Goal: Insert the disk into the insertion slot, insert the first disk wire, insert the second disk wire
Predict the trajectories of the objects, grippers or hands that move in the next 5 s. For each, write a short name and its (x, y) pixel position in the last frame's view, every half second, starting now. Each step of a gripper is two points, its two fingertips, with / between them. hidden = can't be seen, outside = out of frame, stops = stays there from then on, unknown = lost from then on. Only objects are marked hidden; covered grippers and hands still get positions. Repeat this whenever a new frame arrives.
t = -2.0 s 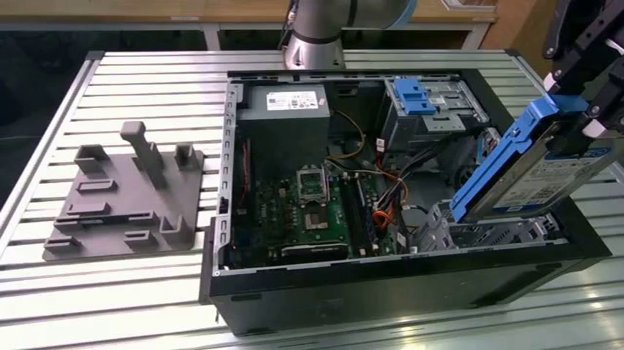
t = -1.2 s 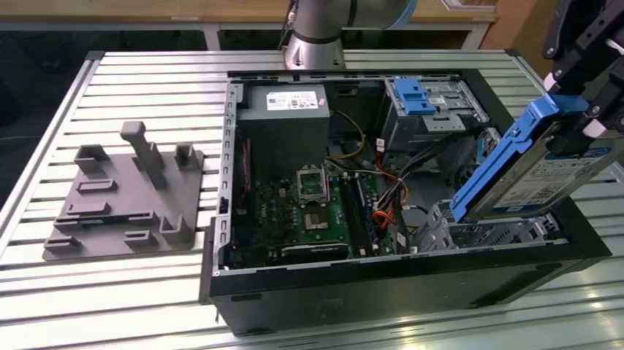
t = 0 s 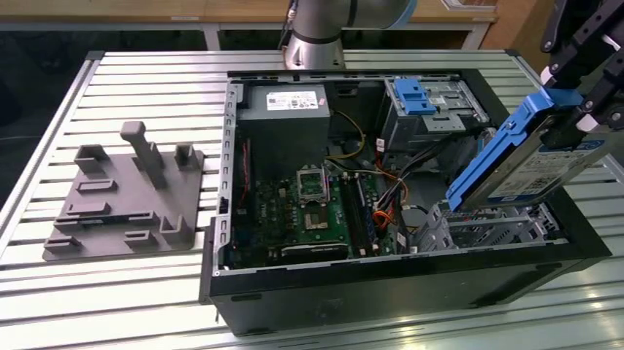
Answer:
hard disk in blue caddy: (539, 153) (539, 153) (541, 153) (545, 153) (549, 153) (554, 153) (558, 154) (555, 152) (552, 150) (548, 148) (545, 148)
gripper: (533, 114)/(551, 138) (533, 114)/(551, 138) (536, 114)/(554, 138) (544, 114)/(563, 138) (549, 114)/(567, 138) (551, 115)/(570, 139) (551, 115)/(570, 139) (548, 115)/(567, 138) (545, 112)/(562, 135) (541, 110)/(558, 133) (538, 111)/(555, 133)

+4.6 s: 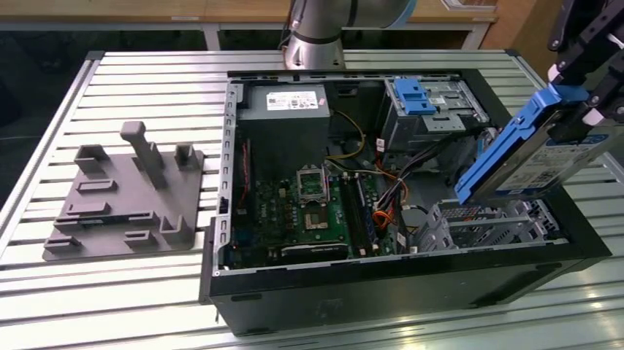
hard disk in blue caddy: (547, 148) (544, 148) (542, 150) (540, 152) (538, 153) (535, 154) (533, 156) (532, 157) (531, 158) stops
gripper: (541, 110)/(558, 133) (538, 111)/(555, 134) (536, 113)/(552, 135) (533, 115)/(550, 138) (531, 117)/(547, 139) (528, 119)/(544, 141) (526, 122)/(541, 144) (525, 124)/(540, 146) (524, 125)/(539, 147) stops

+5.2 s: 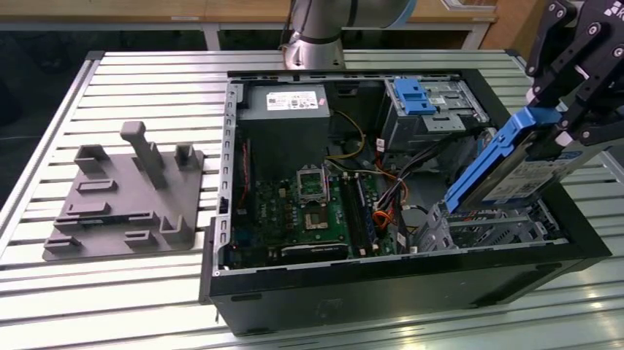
hard disk in blue caddy: (527, 161) (526, 163) (525, 164) (524, 165) (523, 166) (522, 167) (521, 168) (520, 170) (519, 171) stops
gripper: (520, 129)/(535, 151) (519, 131)/(534, 153) (519, 132)/(533, 154) (518, 133)/(533, 154) (518, 134)/(532, 155) (517, 135)/(531, 157) (516, 137)/(530, 158) (514, 138)/(528, 160) (513, 140)/(527, 161) (512, 142)/(525, 163) (510, 144)/(524, 165)

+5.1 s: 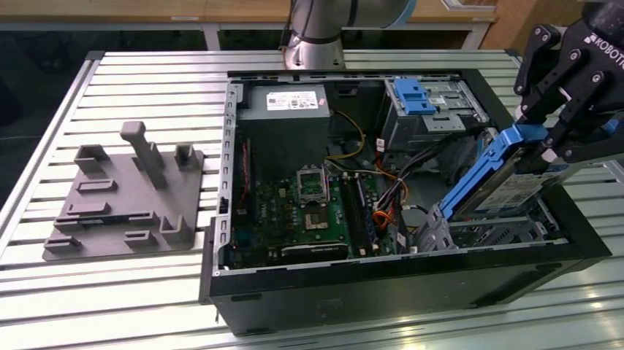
hard disk in blue caddy: (517, 174) (514, 177) (512, 179) (505, 187) (490, 202) (475, 217) (460, 231) stops
gripper: (510, 144)/(523, 166) (508, 146)/(522, 168) (506, 150)/(519, 171) (503, 154)/(515, 175) (499, 158)/(512, 179) (496, 162)/(508, 183) (493, 158)/(511, 190) stops

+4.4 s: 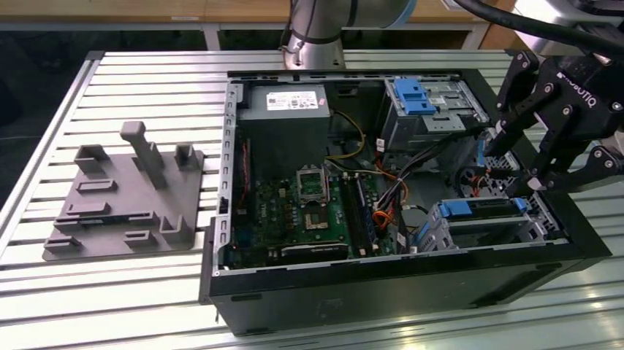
gripper: (492, 156)/(513, 192) (492, 156)/(513, 192) (497, 158)/(518, 194) (506, 170)/(530, 205) (510, 169)/(535, 203) (510, 161)/(533, 192) (503, 148)/(524, 177) (498, 141)/(518, 168) (501, 143)/(522, 168) stops

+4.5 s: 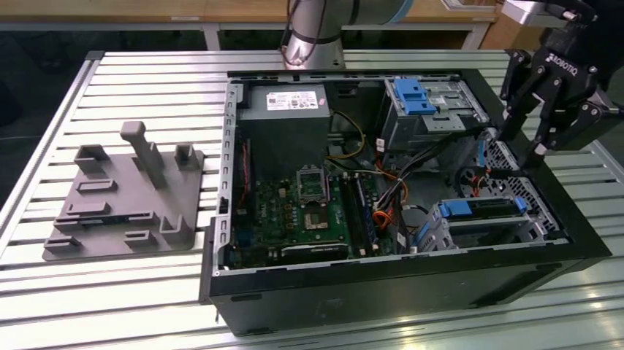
gripper: (503, 143)/(525, 167) (501, 147)/(522, 171) (501, 149)/(521, 172) (502, 153)/(524, 176) (503, 158)/(525, 181) (500, 160)/(522, 181) (500, 163)/(515, 177) (499, 163)/(513, 177) (499, 166)/(510, 176) stops

